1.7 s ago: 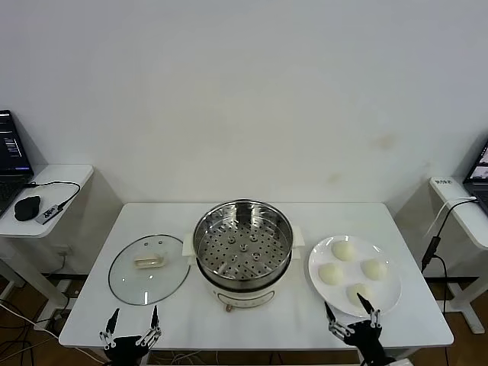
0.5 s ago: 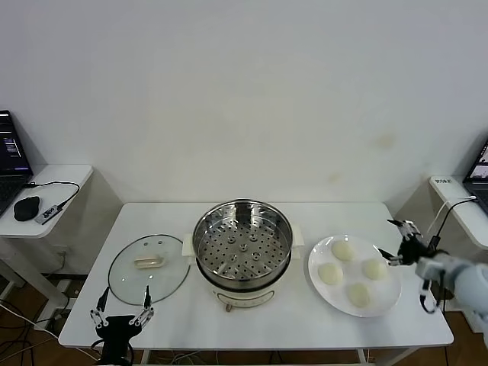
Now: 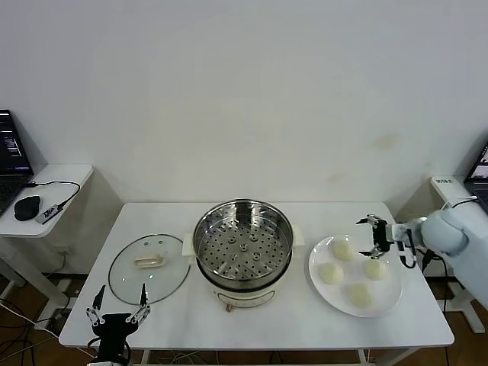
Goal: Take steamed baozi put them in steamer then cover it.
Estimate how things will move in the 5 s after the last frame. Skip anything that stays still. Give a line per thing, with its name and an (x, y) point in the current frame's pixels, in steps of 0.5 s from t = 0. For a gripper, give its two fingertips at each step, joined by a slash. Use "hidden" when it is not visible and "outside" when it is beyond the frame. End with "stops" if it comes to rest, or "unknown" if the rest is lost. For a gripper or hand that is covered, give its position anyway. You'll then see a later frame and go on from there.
white baozi: (343, 250) (343, 250) (343, 250) (343, 250) (344, 248) (318, 229) (291, 210) (264, 201) (238, 216) (239, 221) (239, 221)
robot's right gripper: (358, 230)/(361, 257) (353, 238)/(359, 263) (347, 239)/(352, 263) (345, 244)/(350, 263) (347, 242)/(351, 258) (344, 209)/(349, 227) (298, 182)/(305, 202) (249, 198)/(262, 214) (231, 214)/(248, 224) (233, 220)/(251, 227) (232, 206)/(257, 218)

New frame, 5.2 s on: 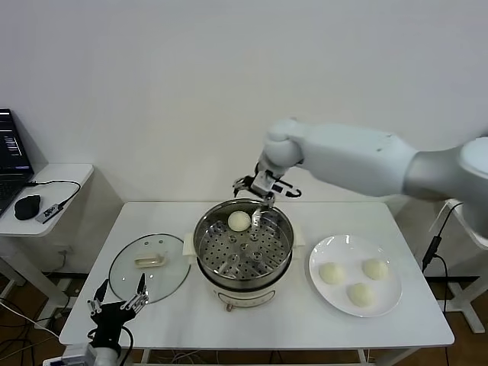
white baozi: (330, 273) (330, 273) (330, 273) (330, 273) (330, 273) (331, 272) (336, 253) (318, 220) (283, 213) (250, 226) (216, 240)
robot's left gripper: (108, 281)/(143, 275) (113, 277)/(148, 274) (115, 275)/(151, 273) (111, 276)/(147, 273) (107, 276)/(143, 274) (105, 277)/(141, 274) (103, 274)/(139, 271) (105, 269)/(141, 267) (100, 267)/(137, 264) (94, 267)/(131, 263) (90, 268)/(128, 263)
robot's right gripper: (246, 195)/(270, 211) (311, 199)/(327, 226) (345, 237)/(356, 265) (342, 257)/(351, 284) (332, 262)/(340, 288) (331, 267)/(337, 285) (338, 250)/(343, 268) (321, 203)/(325, 223) (260, 201)/(263, 222) (226, 221)/(228, 241) (219, 232)/(221, 252)

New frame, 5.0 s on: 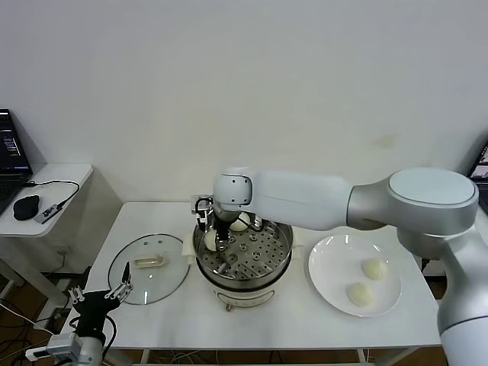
white baozi: (359, 294) (359, 294) (359, 294) (359, 294) (359, 294) (359, 294) (359, 294) (358, 294) (360, 264) (334, 215) (277, 215)
robot's left gripper: (90, 268)/(128, 263) (92, 268)/(130, 264) (100, 267)/(137, 264) (110, 270)/(146, 268) (110, 275)/(146, 272) (106, 277)/(143, 274) (106, 276)/(142, 273) (107, 275)/(143, 272) (108, 273)/(144, 271) (107, 271)/(143, 269) (99, 272)/(136, 269)
robot's right gripper: (219, 232)/(221, 252) (227, 221)/(231, 248) (278, 212)/(289, 240) (346, 240)/(359, 269) (364, 272)/(377, 301) (366, 283)/(377, 312) (363, 285)/(372, 310) (361, 288)/(368, 307) (364, 261)/(370, 279) (339, 204)/(344, 223) (273, 205)/(283, 223)

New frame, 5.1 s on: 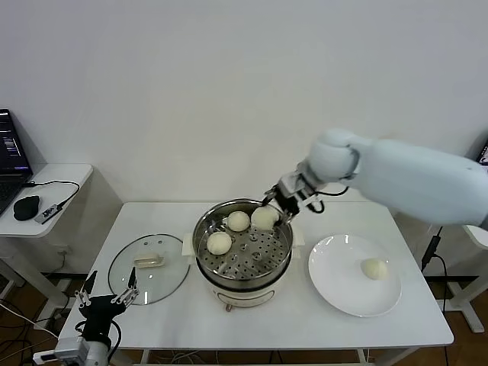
white baozi: (265, 218) (246, 247) (238, 260) stops
white baozi: (374, 268) (374, 268) (374, 268) (374, 268) (374, 268) (374, 268) (374, 268) (374, 268) (374, 268) (374, 267) (371, 242)
robot's right gripper: (263, 212)/(274, 229) (237, 245)/(253, 257) (231, 257)/(250, 265) (227, 247)/(255, 259) (257, 211)/(281, 231) (327, 216)/(340, 243) (370, 241)/(380, 269) (378, 251)/(385, 277) (375, 260)/(380, 281) (376, 261)/(381, 279) (374, 239)/(379, 257)

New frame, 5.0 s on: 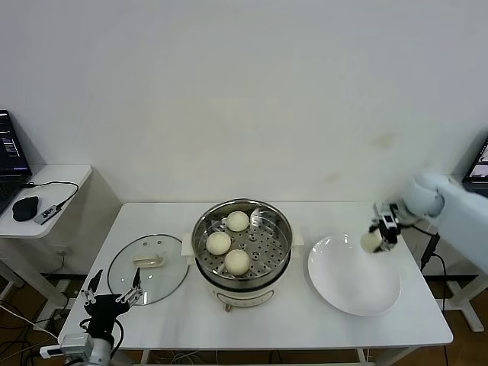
white baozi: (371, 242) (326, 206) (286, 219) (261, 232) (261, 237) stops
robot's left gripper: (101, 272)/(138, 270) (106, 268)/(142, 266) (98, 268)/(135, 266) (95, 268)/(132, 265) (96, 269)/(133, 266) (97, 269)/(134, 266) (103, 269)/(139, 266) (105, 271)/(140, 269) (101, 260)/(134, 270) (125, 252)/(140, 271) (140, 245)/(147, 264)
robot's right gripper: (374, 239)/(379, 257) (332, 201)/(337, 220) (279, 205)/(282, 225) (264, 225)/(266, 244) (263, 229)/(267, 250) (263, 214)/(266, 241) (263, 196)/(256, 225) (286, 182)/(265, 204) (364, 209)/(333, 217) (421, 249)/(385, 250) (433, 267)/(396, 266)

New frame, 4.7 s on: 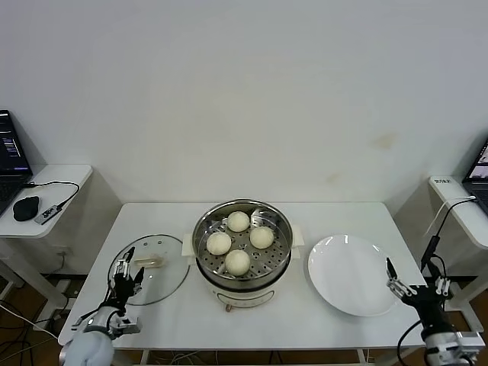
glass lid with cream handle: (149, 269) (149, 269) (149, 269) (148, 269) (147, 269) (132, 259) (113, 247) (146, 235) (192, 233) (228, 235) (243, 239)
robot's left gripper: (132, 250)/(143, 270) (142, 243)/(148, 262) (142, 236)/(147, 256) (142, 232)/(147, 251) (145, 240)/(148, 249) (143, 240)/(144, 242) (115, 224)/(116, 226) (125, 202)/(127, 204) (182, 199)/(183, 201) (222, 203)/(222, 205) (244, 207)/(245, 209)
robot's right gripper: (429, 259)/(392, 259) (435, 269)/(398, 268) (434, 273)/(397, 271) (433, 274)/(396, 273) (434, 275)/(397, 273) (430, 274)/(394, 272) (422, 272)/(385, 272) (416, 275)/(380, 276) (411, 277)/(374, 281) (404, 278)/(368, 283) (403, 279)/(368, 285)

